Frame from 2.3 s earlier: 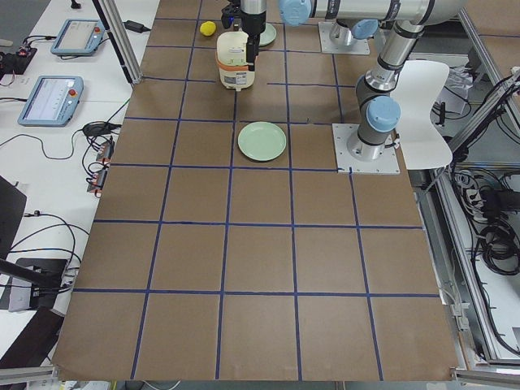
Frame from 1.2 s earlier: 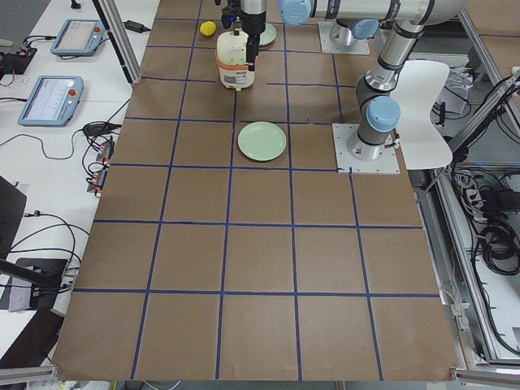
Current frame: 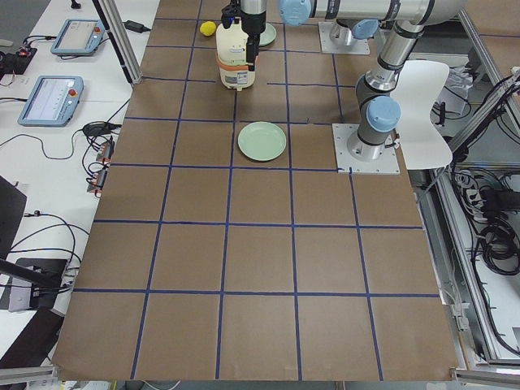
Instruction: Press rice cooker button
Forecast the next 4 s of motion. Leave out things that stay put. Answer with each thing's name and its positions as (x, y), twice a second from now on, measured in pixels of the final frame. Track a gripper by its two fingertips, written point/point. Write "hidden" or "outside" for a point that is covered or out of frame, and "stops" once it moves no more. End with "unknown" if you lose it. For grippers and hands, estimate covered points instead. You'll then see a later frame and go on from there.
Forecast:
left gripper: (236, 24)/(237, 24) (236, 15)/(237, 15) (236, 7)/(237, 7) outside outside outside outside outside outside

